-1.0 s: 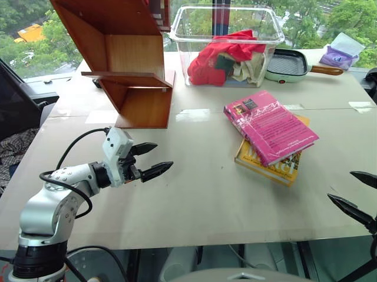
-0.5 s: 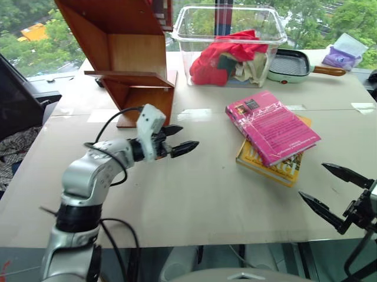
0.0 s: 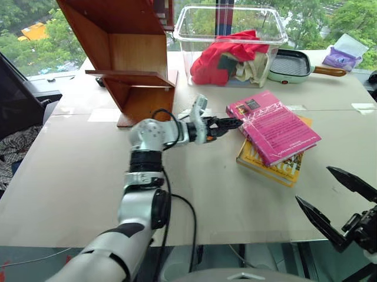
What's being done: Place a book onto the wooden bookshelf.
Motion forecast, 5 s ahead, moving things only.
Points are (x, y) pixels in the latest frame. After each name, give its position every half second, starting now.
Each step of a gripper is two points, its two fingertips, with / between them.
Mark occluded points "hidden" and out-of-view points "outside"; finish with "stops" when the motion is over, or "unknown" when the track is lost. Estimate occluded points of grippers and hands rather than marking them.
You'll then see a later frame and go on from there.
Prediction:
pink book: (271, 126) (273, 127) (273, 127) (274, 127) (264, 120) (248, 106) (199, 83) (151, 60) (117, 46) (125, 60) (118, 66)
left gripper: (243, 122)/(230, 129) (252, 115)/(242, 130) (254, 118)/(248, 130) (254, 119)/(249, 129) (242, 111)/(238, 122) (227, 97)/(224, 107) (187, 72)/(183, 89) (146, 48)/(143, 71) (118, 32)/(117, 59) (133, 46)/(132, 68) (161, 124)/(173, 147)
right gripper: (326, 167)/(295, 196) (330, 162)/(296, 188) (335, 168)/(299, 193) (335, 163)/(302, 185) (342, 154)/(314, 178) (348, 142)/(323, 169) (346, 127)/(324, 155) (345, 112)/(324, 140) (343, 99)/(323, 128) (343, 109)/(322, 137) (362, 124)/(337, 153)

